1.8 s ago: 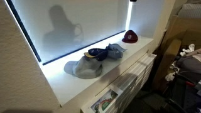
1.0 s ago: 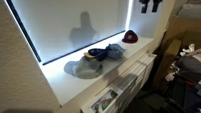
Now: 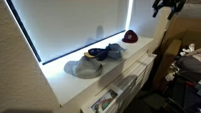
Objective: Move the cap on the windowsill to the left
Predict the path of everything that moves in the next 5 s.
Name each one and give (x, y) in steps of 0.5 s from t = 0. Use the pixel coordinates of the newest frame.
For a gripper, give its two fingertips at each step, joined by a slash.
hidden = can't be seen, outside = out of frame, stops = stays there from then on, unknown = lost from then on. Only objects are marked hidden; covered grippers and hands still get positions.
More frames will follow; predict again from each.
gripper: (168, 19)/(154, 17) (165, 4)/outside (161, 4)/outside (156, 8)/(148, 3) (148, 15)/(141, 11) (145, 30)/(137, 28) (143, 29)/(136, 27) (141, 26)/(137, 22) (142, 27)/(137, 24) (141, 27)/(137, 23) (141, 23)/(137, 19)

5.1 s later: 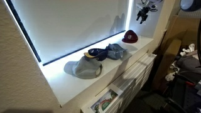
gripper: (141, 24)/(137, 21) (144, 36)/(140, 33) (144, 36)/(139, 33) (146, 36)/(139, 35) (151, 35)/(143, 35) (149, 29)/(142, 29) (145, 27)/(139, 24) (147, 28)/(140, 26) (147, 29)/(140, 27) (137, 30)/(130, 31) (138, 30)/(131, 31)

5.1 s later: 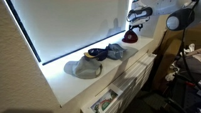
gripper: (139, 31)/(132, 32) (139, 31)/(132, 33) (138, 29)/(131, 29) (136, 29)/(129, 29) (135, 30)/(128, 30) (136, 32)/(129, 31) (139, 33)/(132, 33) (139, 33)/(132, 33) (139, 33)/(132, 33) (136, 33)/(133, 33) (134, 34)/(134, 34)

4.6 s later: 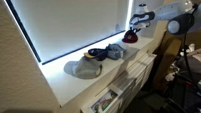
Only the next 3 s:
maroon cap: (130, 37) (129, 32) (127, 28) (122, 18) (116, 12) (105, 13) (97, 26)
gripper: (135, 34)/(133, 34) (134, 33)/(134, 33) (129, 27)/(129, 27) (121, 13)/(121, 13) (115, 6)/(115, 6) (101, 8)/(101, 8) (91, 20)/(91, 20)

